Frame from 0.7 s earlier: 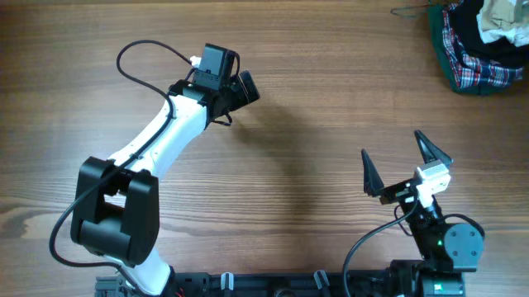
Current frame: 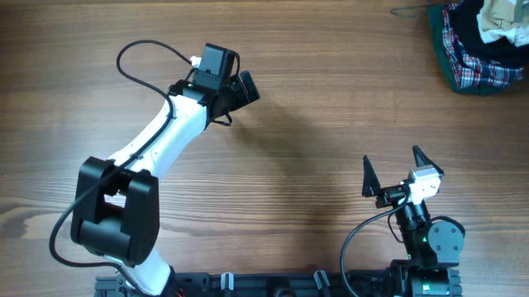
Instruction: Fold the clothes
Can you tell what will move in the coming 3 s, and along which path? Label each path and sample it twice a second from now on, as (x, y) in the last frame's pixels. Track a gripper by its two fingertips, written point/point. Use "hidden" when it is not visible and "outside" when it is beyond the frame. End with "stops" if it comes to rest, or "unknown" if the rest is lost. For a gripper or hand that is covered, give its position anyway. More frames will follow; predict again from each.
robot's left gripper: (219, 105)/(252, 89) (209, 80)/(248, 73) (160, 96)/(205, 107) (144, 150)/(188, 155) (144, 156)/(187, 160) (143, 156)/(187, 160) unknown

